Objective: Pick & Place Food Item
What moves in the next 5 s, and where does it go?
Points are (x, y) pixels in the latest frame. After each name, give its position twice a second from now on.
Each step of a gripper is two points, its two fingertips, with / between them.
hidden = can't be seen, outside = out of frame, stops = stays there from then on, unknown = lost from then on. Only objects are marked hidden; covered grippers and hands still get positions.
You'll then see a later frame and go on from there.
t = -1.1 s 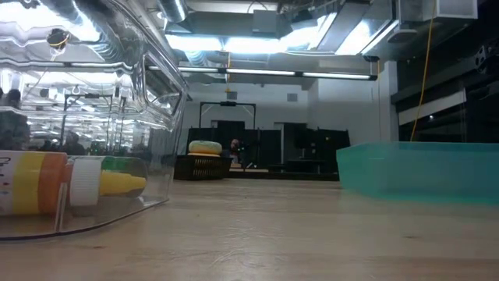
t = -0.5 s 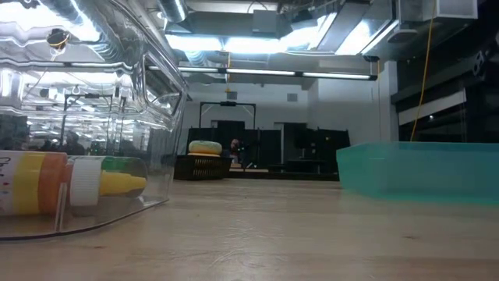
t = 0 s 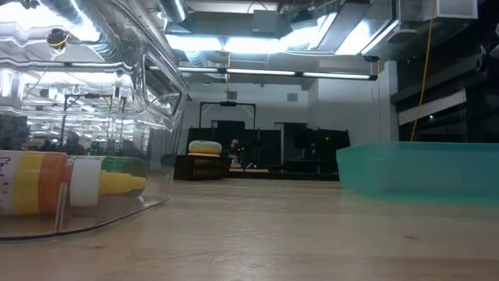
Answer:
robot's left gripper: outside outside outside outside outside (7, 58)/outside (3, 55)/outside stops

